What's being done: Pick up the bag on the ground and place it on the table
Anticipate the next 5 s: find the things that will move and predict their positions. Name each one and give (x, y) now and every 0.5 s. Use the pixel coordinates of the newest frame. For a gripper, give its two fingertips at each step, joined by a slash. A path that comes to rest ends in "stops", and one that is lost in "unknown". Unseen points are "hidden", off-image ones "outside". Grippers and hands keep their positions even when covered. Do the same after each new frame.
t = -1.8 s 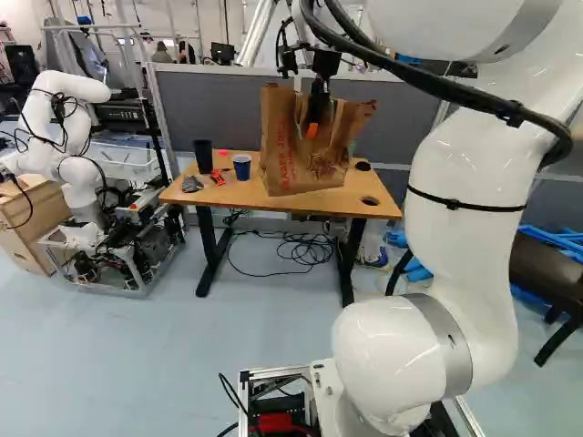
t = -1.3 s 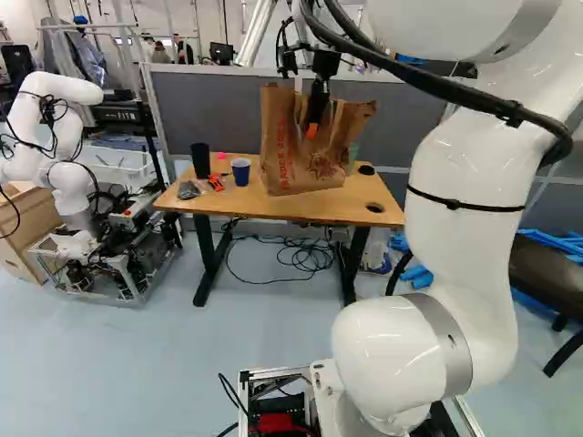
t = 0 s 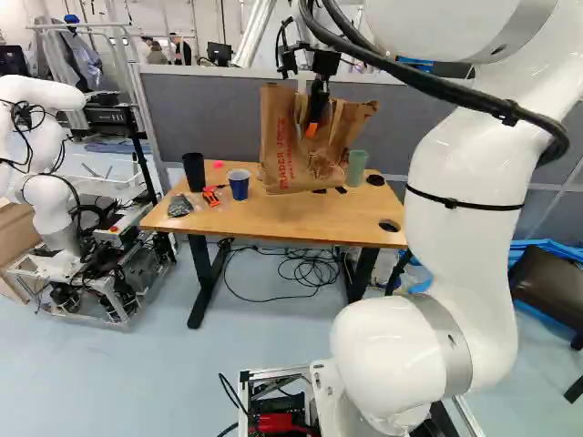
brown paper grocery bag: (310, 140) (309, 144) (309, 155) (308, 166) (307, 176) (307, 182) stops
robot's right gripper: (308, 138)/(308, 137) (308, 141)/(308, 140) (307, 151)/(307, 151) (306, 162)/(306, 162) (305, 172)/(305, 172) (305, 177)/(305, 176) (307, 179)/(304, 173) (310, 176)/(303, 163) (311, 167)/(304, 153) (312, 157)/(305, 142) (313, 147)/(306, 131)

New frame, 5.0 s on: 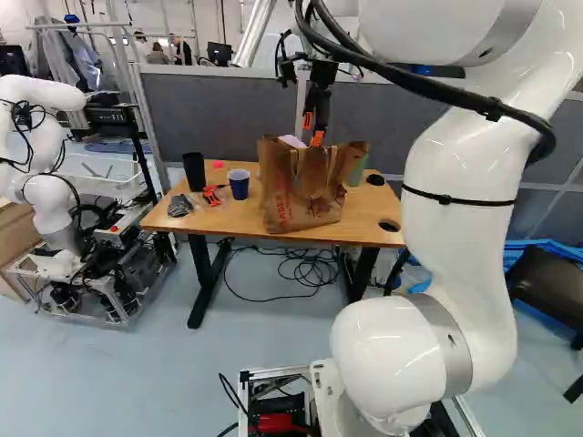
brown paper grocery bag: (306, 185) (306, 185) (306, 185) (305, 180) (302, 176) (300, 170) (299, 165) (297, 159) stops
robot's right gripper: (313, 147)/(306, 131) (313, 147)/(306, 130) (313, 147)/(306, 130) (313, 147)/(306, 130) (313, 147)/(306, 130) (313, 147)/(306, 130) (313, 147)/(306, 130) (313, 147)/(306, 130) (312, 148)/(306, 131) (311, 152)/(308, 134) (308, 159)/(310, 138)

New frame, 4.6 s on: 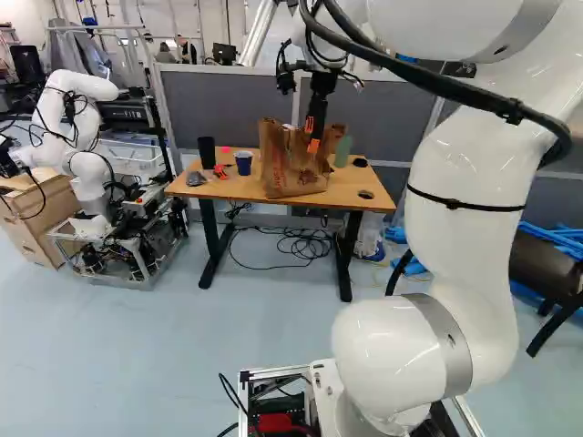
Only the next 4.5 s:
robot's right gripper: (310, 153)/(308, 134) (307, 160)/(311, 139) (304, 168)/(315, 145) (301, 177)/(321, 154) (300, 184)/(327, 164) (300, 189)/(333, 174) (301, 193)/(337, 184) (301, 195)/(340, 191) (302, 197)/(341, 195) (302, 198)/(342, 196)

